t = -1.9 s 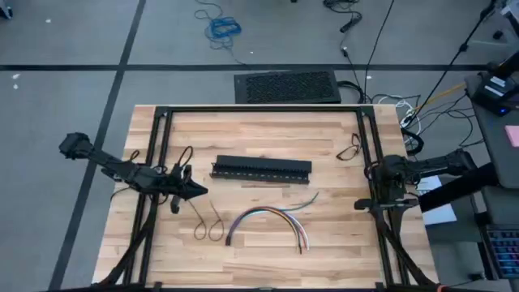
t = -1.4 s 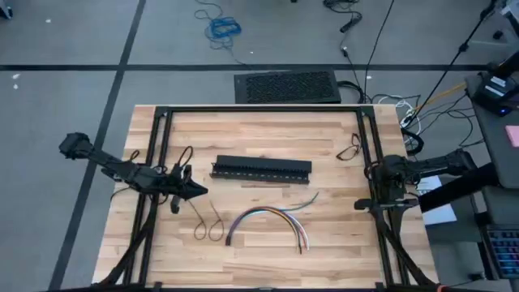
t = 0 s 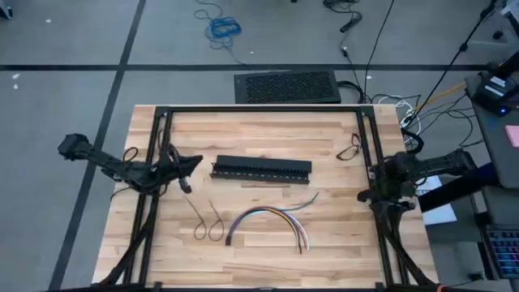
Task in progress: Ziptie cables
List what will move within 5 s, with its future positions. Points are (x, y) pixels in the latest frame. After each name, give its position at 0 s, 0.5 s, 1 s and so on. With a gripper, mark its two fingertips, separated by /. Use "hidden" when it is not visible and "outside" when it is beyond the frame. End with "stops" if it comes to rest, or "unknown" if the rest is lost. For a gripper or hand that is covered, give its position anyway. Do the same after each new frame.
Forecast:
left gripper: (203, 156)/(204, 157) (203, 161)/(204, 162) (204, 166)/(204, 168) (204, 171)/(204, 173) (214, 164)/(214, 167) (218, 163)/(218, 165) (222, 167)/(222, 170) (218, 184)/(217, 192) (214, 202)/(211, 215) (217, 211)/(213, 225) (219, 212)/(215, 226)
right gripper: (379, 222)/(390, 223) (373, 214)/(384, 218) (367, 207)/(378, 213) (362, 199)/(372, 208) (324, 170)/(326, 181) (328, 180)/(333, 191) (320, 158)/(320, 169) (300, 164)/(300, 177) (280, 170)/(279, 184) (265, 183)/(266, 195) (263, 188)/(265, 199)

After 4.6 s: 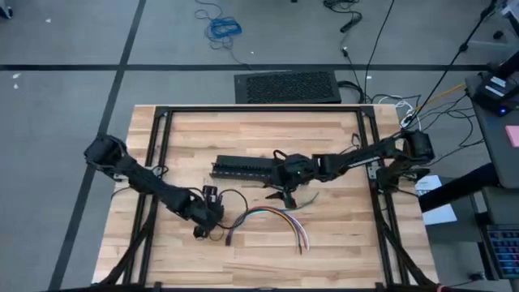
looped brown zip tie: (217, 223) (217, 225) (216, 225) (216, 225) (216, 225) (218, 221) (235, 206) (245, 202) (247, 203) (249, 203) (252, 199)
left gripper: (218, 212)/(214, 225) (219, 213)/(215, 226) (220, 213)/(215, 226) (221, 217)/(217, 224) (221, 219)/(219, 221) (224, 216)/(222, 218) (240, 202)/(239, 205) (248, 198)/(247, 201) (249, 199)/(248, 201) (248, 199)/(247, 202) (236, 193)/(236, 197)
right gripper: (263, 187)/(264, 198) (263, 188)/(265, 200) (264, 195)/(266, 205) (264, 197)/(268, 208) (264, 195)/(267, 207) (264, 194)/(265, 204) (258, 196)/(259, 205) (252, 195)/(253, 205) (250, 193)/(251, 202) (250, 195)/(251, 200) (250, 192)/(251, 195)

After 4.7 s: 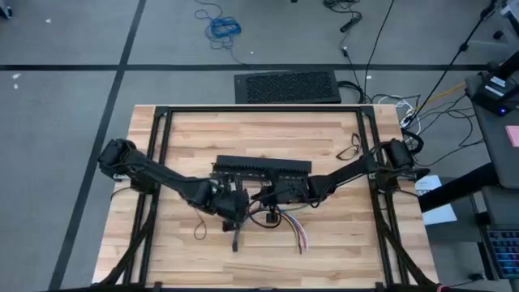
looped brown zip tie: (249, 204) (255, 196) (256, 193) (257, 191) stops
left gripper: (247, 200)/(247, 203) (229, 189)/(230, 194) (242, 194)/(243, 198) (252, 192)/(252, 197) (251, 184)/(252, 189) (249, 182)/(251, 187) (248, 181)/(251, 187) (247, 180)/(251, 187) stops
right gripper: (250, 197)/(251, 200) (251, 189)/(251, 191) (252, 186)/(253, 188) (254, 184)/(254, 186) (255, 184)/(255, 185) stops

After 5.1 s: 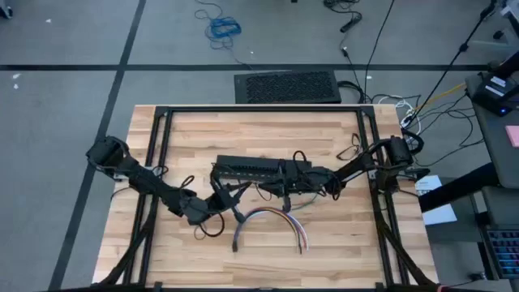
looped brown zip tie: (259, 189) (249, 208) (234, 218) (229, 224) (225, 229) (223, 224) (230, 217) (236, 213) stops
multicolored cable bundle: (276, 222) (276, 222) (276, 222) (276, 222) (276, 222) (281, 211) (277, 214) stops
left gripper: (251, 182)/(252, 183) (246, 199)/(246, 200) (230, 211)/(230, 213) (226, 215)/(226, 218) (222, 219)/(222, 221) (220, 215)/(220, 217) (230, 205)/(230, 207) (238, 201)/(239, 203) stops
right gripper: (257, 184)/(258, 187) (268, 190)/(269, 200) (254, 202)/(259, 213) (249, 208)/(255, 218) (246, 215)/(249, 219) (251, 195)/(253, 198) (248, 200)/(250, 204) (246, 203)/(248, 206) (243, 202)/(245, 205) (238, 202)/(240, 205) (236, 201)/(239, 205)

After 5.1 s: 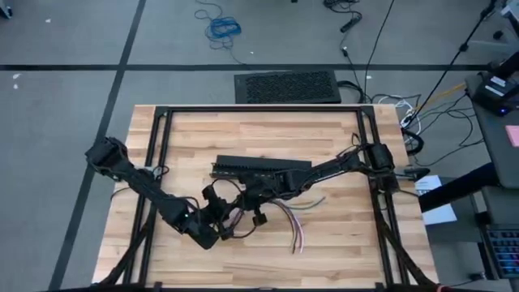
looped brown zip tie: (236, 213) (237, 216) (240, 220) (243, 219) (245, 216) (239, 216) (235, 215) (236, 215) (240, 216) (247, 211) (248, 209)
left gripper: (237, 204)/(238, 205) (236, 204)/(237, 207) (234, 212)/(237, 220) (238, 212)/(241, 220) (243, 209)/(245, 215) (237, 211)/(240, 215) (233, 210)/(235, 214) (233, 207)/(236, 213) (239, 203)/(244, 213) (263, 198)/(264, 208) (277, 195)/(276, 205)
right gripper: (236, 201)/(238, 204) (238, 203)/(240, 206) (242, 202)/(245, 207) (254, 199)/(257, 205) (268, 196)/(272, 202) (275, 199)/(279, 205) (279, 205)/(283, 211) (282, 204)/(285, 211) (282, 204)/(286, 211) (284, 203)/(287, 209) (285, 201)/(288, 206)

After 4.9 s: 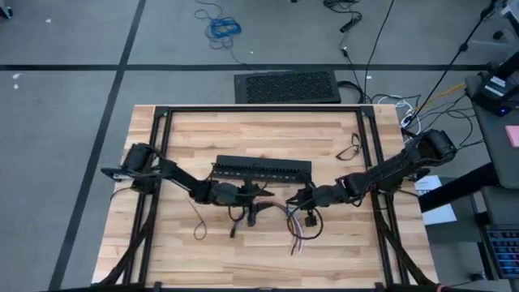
left gripper: (275, 195)/(274, 204) (285, 198)/(284, 208) (287, 196)/(287, 205) (287, 197)/(287, 203) (288, 198)/(288, 201) (289, 195)/(289, 198) (287, 194)/(287, 198) (286, 196)/(286, 204) (287, 194)/(287, 199) stops
right gripper: (285, 201)/(288, 206) (285, 201)/(287, 205) (284, 200)/(286, 204) (284, 199)/(286, 202) (284, 197)/(286, 201) (284, 195)/(286, 198) (283, 193)/(286, 197) (283, 193)/(286, 197) (285, 194)/(287, 198) (285, 193)/(288, 198) (284, 190)/(287, 194)

